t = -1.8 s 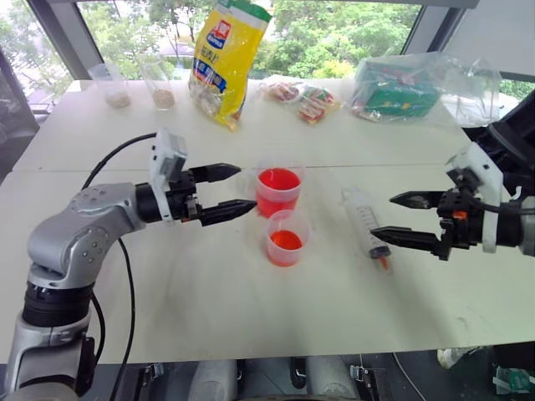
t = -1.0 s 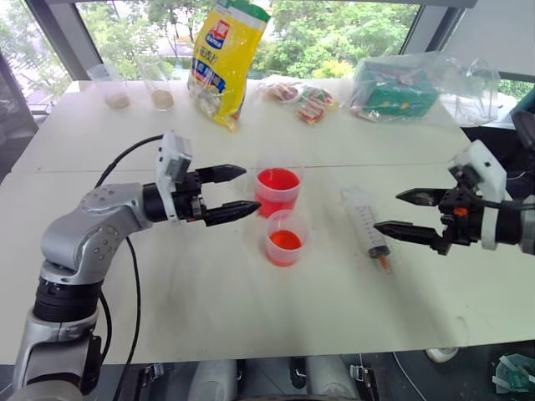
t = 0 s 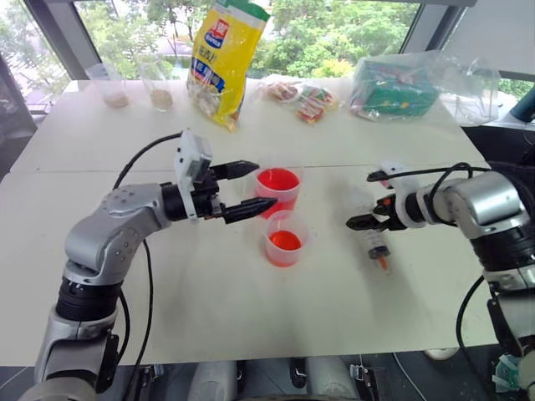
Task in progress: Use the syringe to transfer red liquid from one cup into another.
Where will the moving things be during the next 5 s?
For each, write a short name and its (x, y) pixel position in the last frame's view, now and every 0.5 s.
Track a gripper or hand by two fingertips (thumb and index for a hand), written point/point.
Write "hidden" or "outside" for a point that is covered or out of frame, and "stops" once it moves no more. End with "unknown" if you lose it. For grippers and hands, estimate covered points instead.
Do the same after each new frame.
clear plastic syringe with orange tip: (366, 227) (372, 220) (345, 141) (305, 108) (286, 135) (279, 150) stops
left gripper: (260, 166)/(278, 200) (255, 156)/(274, 189) (248, 131)/(266, 163) (250, 115)/(267, 147) (265, 113)/(282, 146) (264, 114)/(281, 148) (268, 115)/(283, 150) (275, 113)/(291, 147) (280, 111)/(290, 127) (285, 110)/(291, 114) (286, 107)/(292, 111)
right gripper: (372, 211)/(345, 224) (369, 207)/(348, 216) (349, 127)/(322, 138) (315, 96)/(285, 104) (296, 125)/(270, 135) (288, 139)/(263, 151) stops
human hand: outside outside outside outside outside outside outside outside (522, 156)/(508, 148) (514, 166)/(500, 167) (513, 177)/(498, 184)

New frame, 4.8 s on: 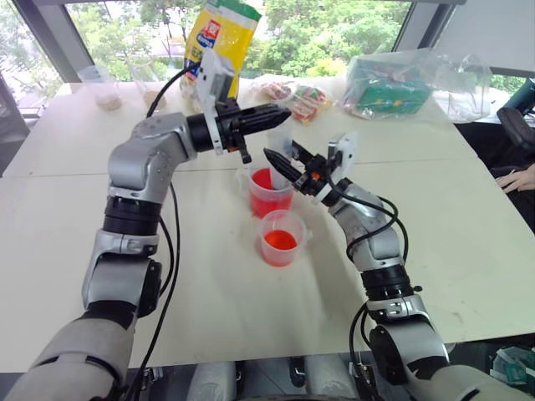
clear plastic syringe with orange tip: (280, 151) (280, 149) (281, 147) (281, 146) (277, 140) (279, 128) (287, 115) (278, 173) stops
left gripper: (286, 109)/(292, 113) (286, 103)/(292, 108) (287, 98)/(292, 102) (286, 94)/(292, 99) (277, 85)/(295, 108) (257, 85)/(281, 117) (232, 94)/(254, 120) (235, 100)/(252, 129) (252, 96)/(268, 124) (281, 113)/(286, 118) (277, 116)/(282, 120)
right gripper: (289, 140)/(262, 149) (290, 140)/(263, 149) (290, 140)/(264, 149) (290, 140)/(264, 149) (287, 133)/(261, 143) (290, 126)/(260, 137) (298, 119)/(263, 134) (288, 168)/(260, 184) stops
human hand: (512, 174)/(496, 181) (516, 181)/(502, 189) (521, 188)/(508, 197) (523, 190)/(512, 200) outside outside outside outside outside outside outside

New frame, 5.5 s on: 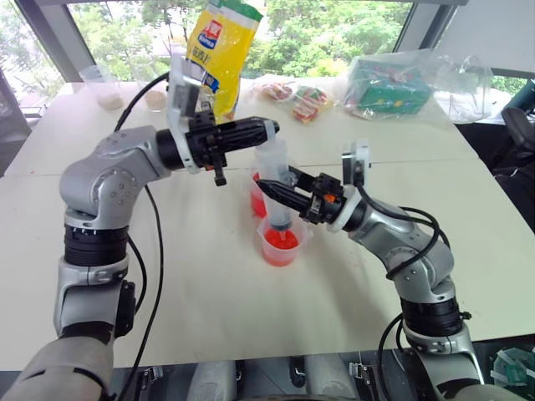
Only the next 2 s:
clear plastic syringe with orange tip: (275, 180) (273, 182) (308, 141) (362, 191) (360, 221)
left gripper: (275, 123)/(280, 128) (262, 100)/(278, 129) (235, 107)/(251, 137) (244, 147)/(257, 178) (247, 163)/(261, 196)
right gripper: (283, 165)/(255, 181) (283, 165)/(253, 180) (319, 129)/(288, 136) (368, 180)/(343, 183) (369, 210)/(341, 212)

